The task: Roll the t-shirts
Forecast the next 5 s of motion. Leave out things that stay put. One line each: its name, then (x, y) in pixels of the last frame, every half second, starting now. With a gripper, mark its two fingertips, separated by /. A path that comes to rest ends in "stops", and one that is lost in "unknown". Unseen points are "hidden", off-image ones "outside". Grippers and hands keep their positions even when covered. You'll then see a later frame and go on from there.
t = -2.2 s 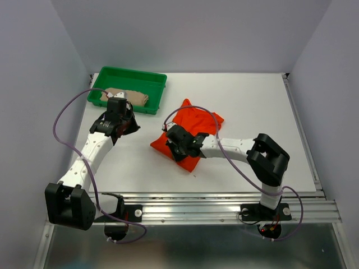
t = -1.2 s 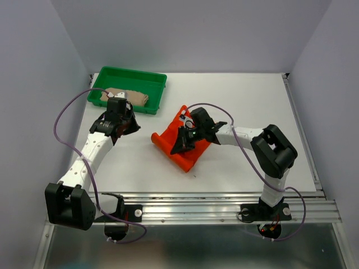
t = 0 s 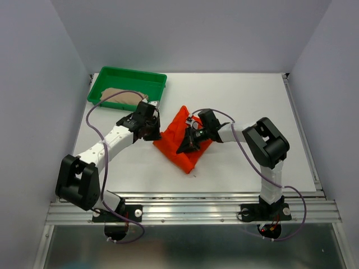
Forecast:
robot's left gripper: (161, 138)/(161, 138) (162, 138)/(162, 138) (164, 140)/(164, 140) (164, 139)/(164, 139) (164, 140)/(164, 140) (164, 139)/(164, 139) (164, 139)/(164, 139) (164, 140)/(164, 140) (164, 141)/(164, 141) (165, 135)/(165, 135) (171, 142)/(171, 142)
robot's right gripper: (177, 153)/(177, 153) (176, 152)/(176, 152) (175, 150)/(177, 151) (179, 150)/(189, 150) (179, 166)/(190, 161) (184, 166)/(187, 164) (185, 166)/(185, 166) (188, 166)/(188, 166) (189, 161)/(198, 157) (188, 149)/(188, 149) (193, 153)/(193, 153)

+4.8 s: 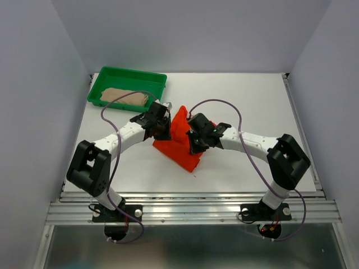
robot's left gripper: (171, 139)/(171, 139) (170, 142)/(170, 142) (166, 139)/(166, 139) (159, 139)/(159, 139) (144, 123)/(144, 123) (142, 124)/(142, 124) (137, 121)/(137, 121) (136, 123)/(136, 123) (136, 123)/(136, 123) (136, 125)/(136, 125) (138, 125)/(138, 125)
robot's right gripper: (191, 152)/(191, 152) (194, 152)/(194, 152) (186, 151)/(186, 151) (184, 150)/(184, 150) (171, 146)/(171, 146) (169, 140)/(176, 136) (172, 163)/(181, 152) (176, 160)/(181, 152) (177, 153)/(177, 153) (175, 151)/(175, 151) (171, 156)/(171, 156)

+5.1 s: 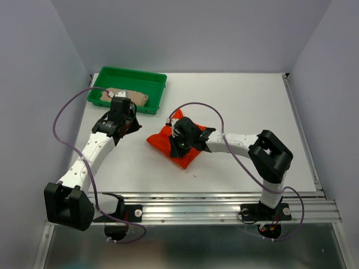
robot's left gripper: (138, 125)/(138, 125) (139, 126)/(139, 126) (150, 138)/(150, 138) (158, 144)/(158, 144) (161, 143)/(161, 143) (163, 143)/(163, 143) (165, 139)/(165, 139) (167, 142)/(167, 142) (170, 141)/(170, 141) stops
robot's right gripper: (170, 157)/(170, 157) (170, 157)/(170, 157) (171, 158)/(171, 158) (175, 156)/(175, 156) (178, 153)/(178, 153) (179, 153)/(179, 153) (177, 151)/(177, 151) (179, 153)/(179, 153) (179, 146)/(186, 150) (182, 159)/(191, 159) (180, 164)/(189, 161)

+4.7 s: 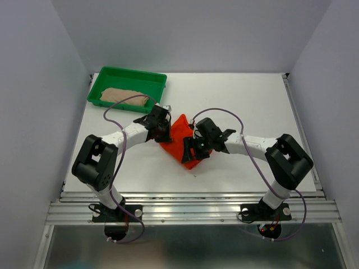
robot's left gripper: (171, 141)/(171, 141) (171, 141)/(171, 141) (172, 141)/(172, 141) (172, 141)/(172, 141) (175, 140)/(175, 140) (177, 139)/(177, 139) (178, 137)/(178, 137) (177, 139)/(177, 139) (174, 139)/(174, 139) (170, 123)/(170, 123) (136, 113)/(136, 113)
robot's right gripper: (181, 163)/(191, 161) (183, 164)/(187, 163) (182, 166)/(183, 166) (184, 168)/(184, 168) (189, 164)/(198, 163) (192, 153)/(192, 153) (197, 163)/(197, 163) (196, 162)/(196, 162) (199, 160)/(199, 160) (189, 145)/(193, 143) (173, 162)/(181, 154)

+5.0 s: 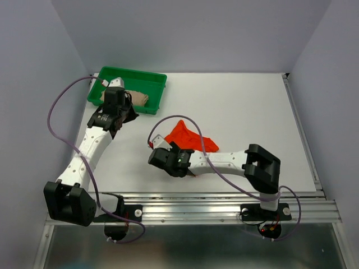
red t-shirt: (187, 148) (185, 149) (185, 149) (184, 149) (184, 149) stops
robot's left gripper: (136, 113)/(136, 113) (134, 118)/(134, 118) (134, 119)/(134, 119) (135, 119)/(135, 119) (136, 120)/(136, 120) (137, 121)/(137, 121) (138, 122)/(138, 122) (151, 130)/(151, 130) (163, 140)/(163, 140) (166, 143)/(166, 143) (169, 142)/(169, 142)
robot's right gripper: (173, 162)/(181, 154) (177, 160)/(184, 152) (179, 162)/(185, 155) (181, 157)/(181, 157) (178, 155)/(178, 155) (174, 155)/(174, 155) (173, 156)/(173, 156) (174, 156)/(174, 156) (177, 154)/(177, 154) (178, 153)/(178, 153) (179, 149)/(185, 151)

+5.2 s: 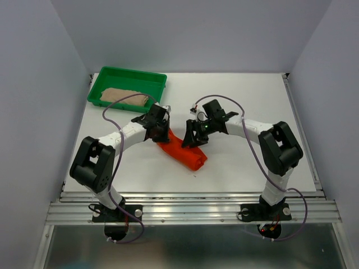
red t-shirt: (181, 150) (181, 150) (181, 150) (182, 153) (185, 155) (185, 155) (186, 155) (188, 154) stops
robot's left gripper: (169, 141)/(169, 141) (169, 141)/(169, 141) (168, 140)/(168, 140) (168, 141)/(168, 141) (170, 139)/(170, 139) (172, 138)/(172, 138) (174, 143)/(174, 143) (177, 143)/(177, 143) (177, 142)/(177, 142) (177, 140)/(177, 140) (178, 140)/(178, 140)
robot's right gripper: (181, 147)/(188, 148) (183, 161)/(192, 159) (187, 162)/(189, 161) (188, 164)/(189, 164) (193, 167)/(194, 166) (194, 166)/(195, 166) (196, 165)/(197, 165) (197, 160)/(204, 161) (203, 150)/(203, 150) (205, 160)/(205, 160) (206, 159)/(206, 159)

